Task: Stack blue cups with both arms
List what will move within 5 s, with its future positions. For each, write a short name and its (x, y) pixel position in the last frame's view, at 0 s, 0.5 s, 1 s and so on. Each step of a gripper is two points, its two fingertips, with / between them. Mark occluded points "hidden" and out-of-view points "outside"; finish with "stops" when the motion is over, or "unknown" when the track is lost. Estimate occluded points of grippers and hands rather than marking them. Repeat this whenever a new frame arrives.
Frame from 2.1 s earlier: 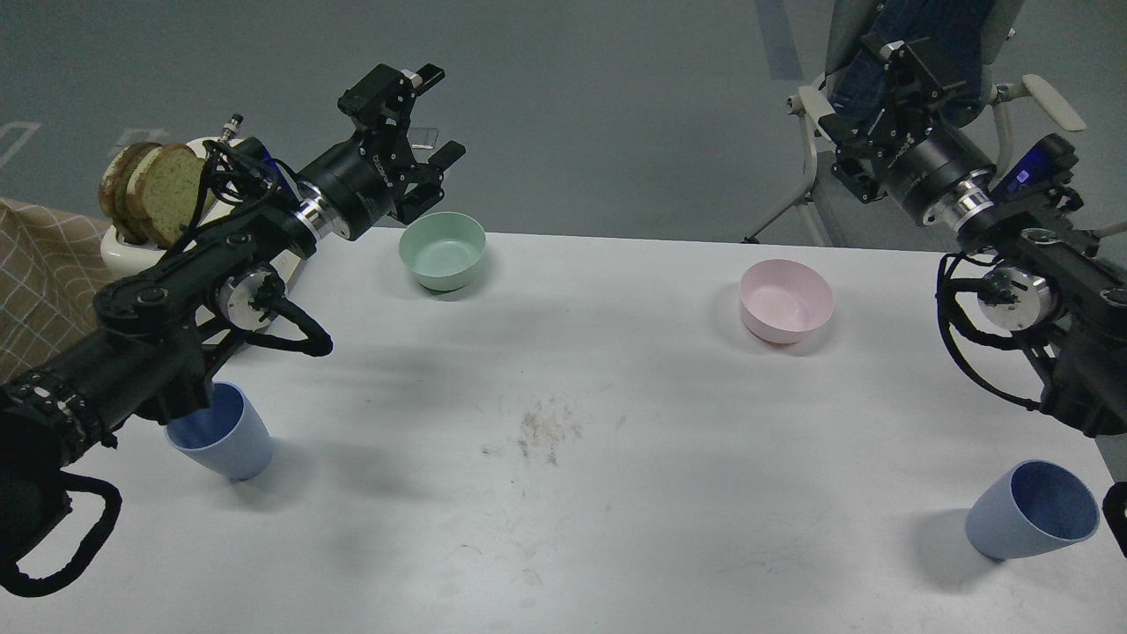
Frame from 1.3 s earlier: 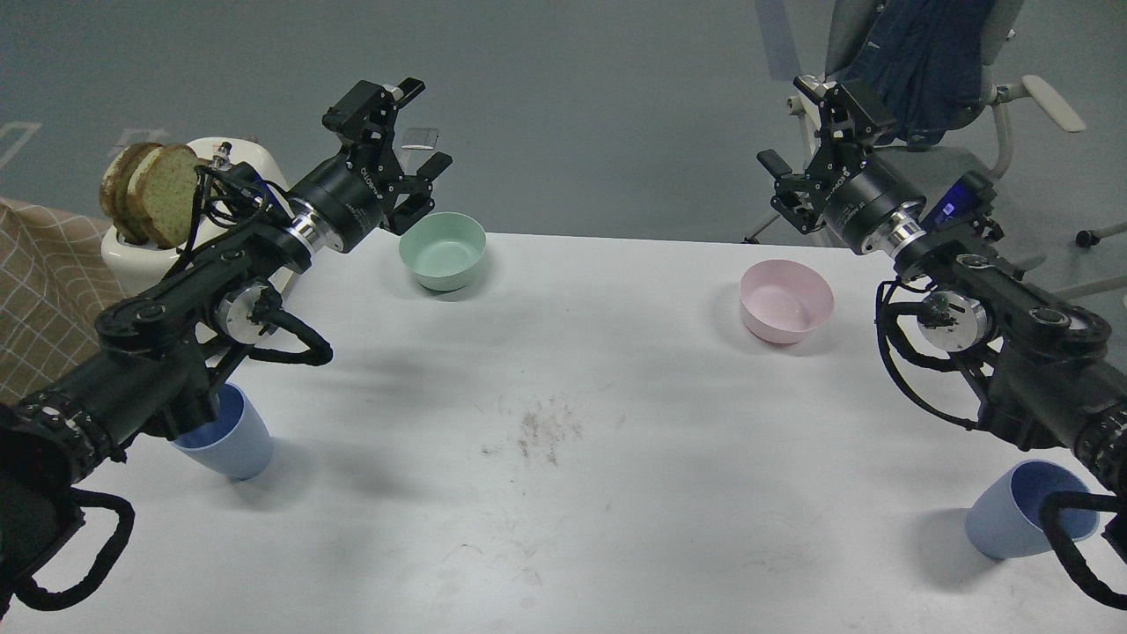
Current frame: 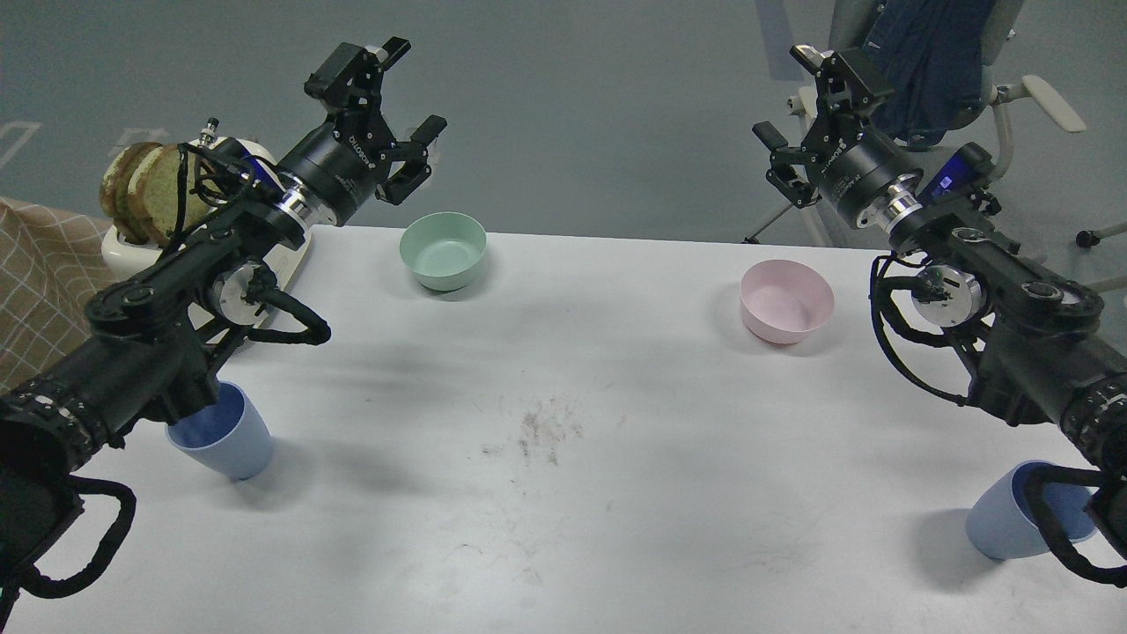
blue cup: (218, 432) (218, 432) (218, 432) (218, 432) (218, 432) (218, 432) (218, 432) (223, 426) (231, 399) (408, 256) (528, 329)
robot's left gripper: (411, 45)/(448, 117) (425, 48)/(462, 120) (433, 46)/(469, 119) outside/(441, 34) (266, 219)/(214, 200) (240, 362)/(186, 332) (235, 395)/(195, 375) (212, 401)/(212, 401) (212, 374)/(212, 374) (412, 219)/(412, 219) (626, 323)/(626, 323)
robot's right gripper: (801, 49)/(761, 122) (790, 22)/(751, 97) (805, 17)/(765, 93) (876, 11)/(831, 87) (910, 30)/(863, 104) (899, 38)/(853, 112) (896, 41)/(850, 115) (890, 48)/(845, 121) (916, 23)/(866, 99) outside outside

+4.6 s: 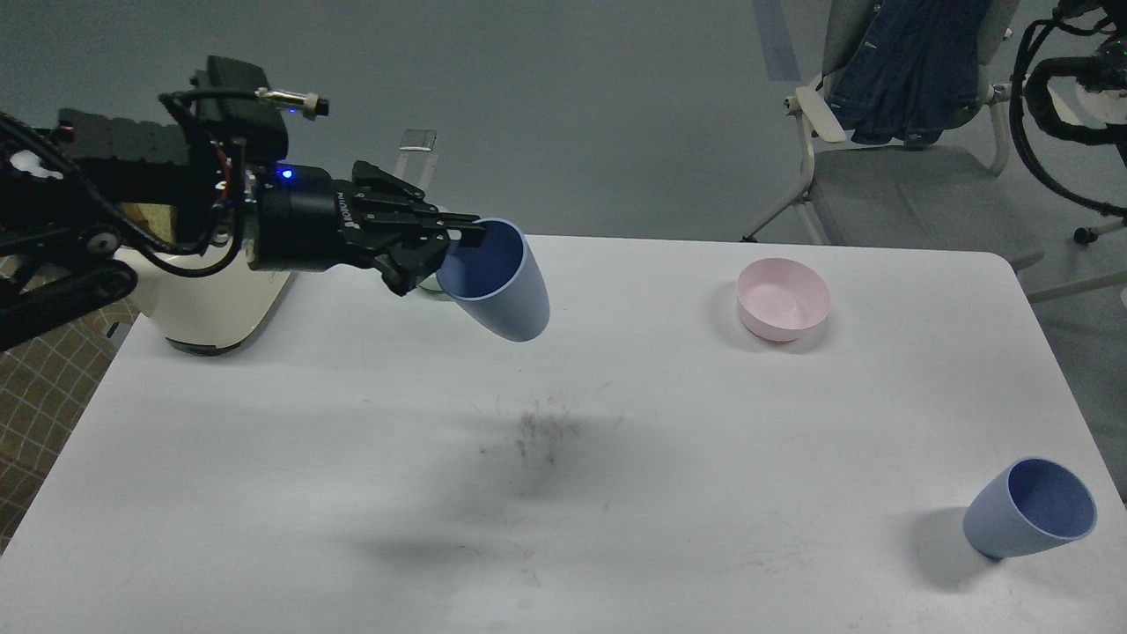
blue cup: (495, 280) (541, 348) (585, 412) (578, 415) stops
blue cup: (1030, 509) (1030, 509) (1030, 509) (1030, 509) (1030, 509) (1030, 509) (1030, 509) (1030, 509) (1030, 509) (1026, 501) (1010, 451)
robot's left gripper: (506, 251)/(506, 251) (625, 343)/(625, 343) (587, 378)/(587, 378) (587, 405)/(568, 346) (664, 122)/(617, 116) outside/(550, 22) outside/(557, 37) outside/(556, 55) outside/(556, 53) stops
robot's right gripper: outside outside outside outside outside outside outside (1114, 488)/outside (1073, 496)/outside (1063, 510)/(1064, 510) (1047, 449)/(1047, 449)

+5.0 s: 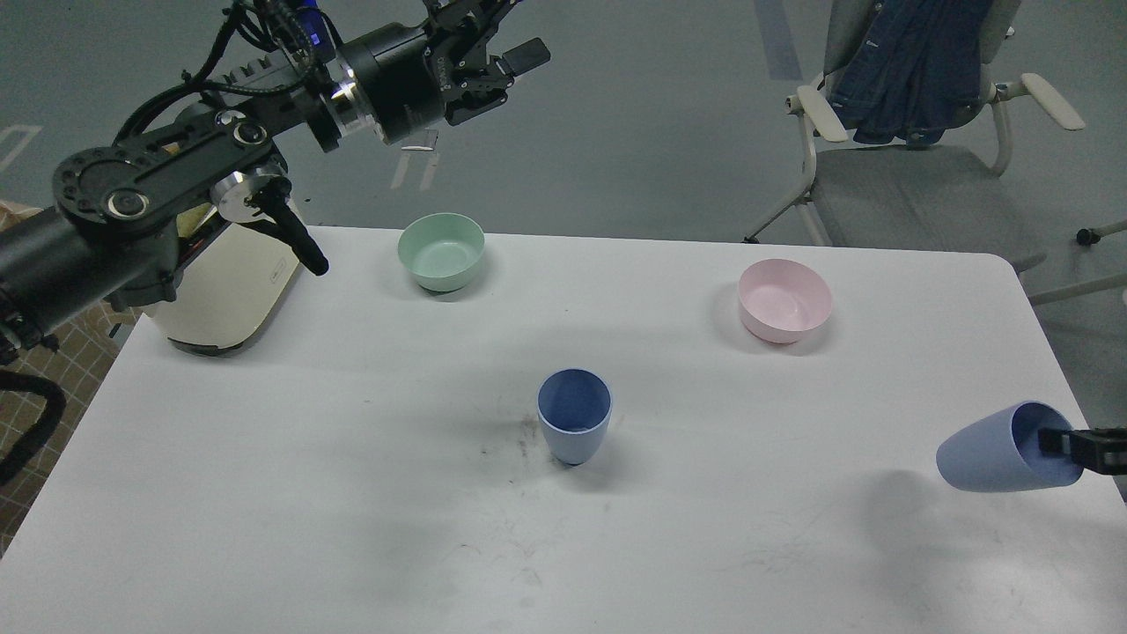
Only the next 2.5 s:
blue cup: (1009, 447) (827, 351) (642, 299) (613, 332) (584, 364) (583, 393)
robot's right gripper: (1046, 445)/(1046, 445) (871, 247)/(871, 247) (656, 273)/(656, 273) (600, 328)/(600, 328) (592, 349)/(605, 331) (584, 333)/(616, 294)

